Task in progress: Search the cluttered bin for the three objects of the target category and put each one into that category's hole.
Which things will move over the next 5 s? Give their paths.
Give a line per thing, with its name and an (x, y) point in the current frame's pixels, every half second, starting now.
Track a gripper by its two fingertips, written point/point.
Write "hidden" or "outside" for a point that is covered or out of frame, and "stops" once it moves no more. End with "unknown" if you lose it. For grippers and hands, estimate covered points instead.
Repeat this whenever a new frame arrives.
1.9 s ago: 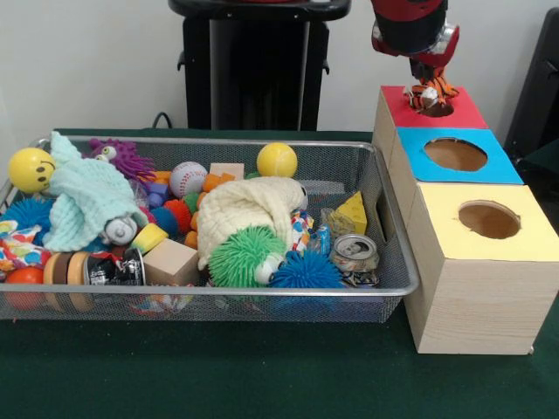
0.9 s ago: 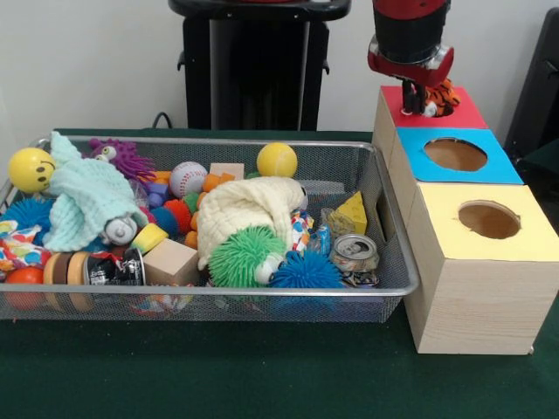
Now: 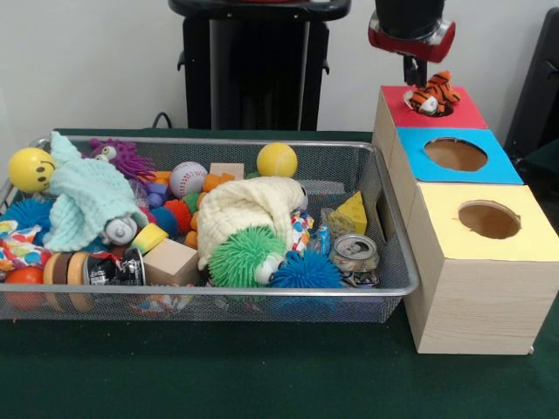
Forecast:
gripper: (409, 87)/(409, 87) (416, 27)/(416, 27) (418, 35)/(418, 35) (414, 71)/(414, 71) (416, 73)/(416, 73) (419, 68)/(419, 68) (424, 72)/(424, 72) (425, 82)/(425, 82) (421, 95)/(421, 95) (420, 101)/(420, 101) (421, 101)/(421, 101)

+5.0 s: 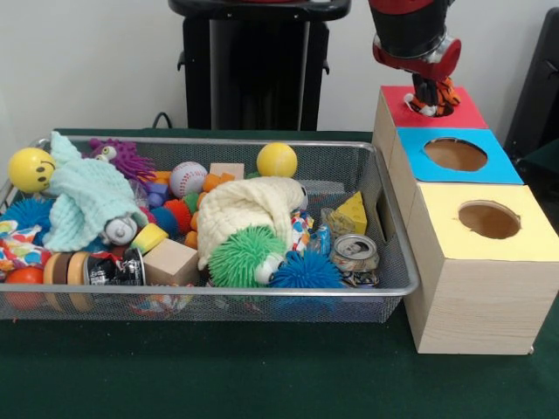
gripper: (421, 101)/(421, 101) (424, 99)/(424, 99) (427, 90)/(427, 90) (424, 81)/(424, 81) (420, 82)/(420, 82) (413, 82)/(413, 82) (407, 86)/(407, 86) (415, 86)/(415, 86) (427, 78)/(427, 78) (424, 82)/(424, 82) (421, 83)/(421, 83)

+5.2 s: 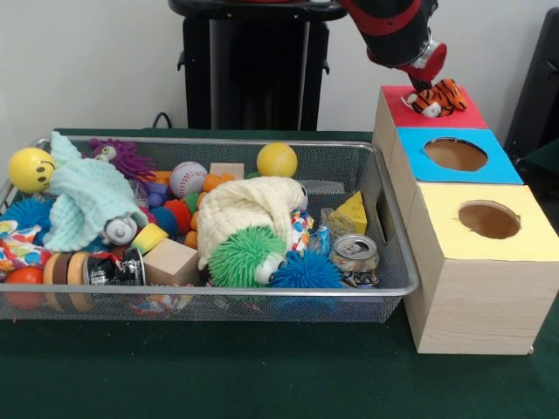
gripper: (418, 90)/(418, 90) (421, 79)/(421, 79) (425, 66)/(425, 66) (422, 73)/(422, 73) (416, 85)/(416, 85) (420, 86)/(420, 86) (422, 98)/(422, 98) (417, 118)/(417, 118) (419, 114)/(419, 114) (433, 53)/(433, 53) (445, 31)/(445, 31)

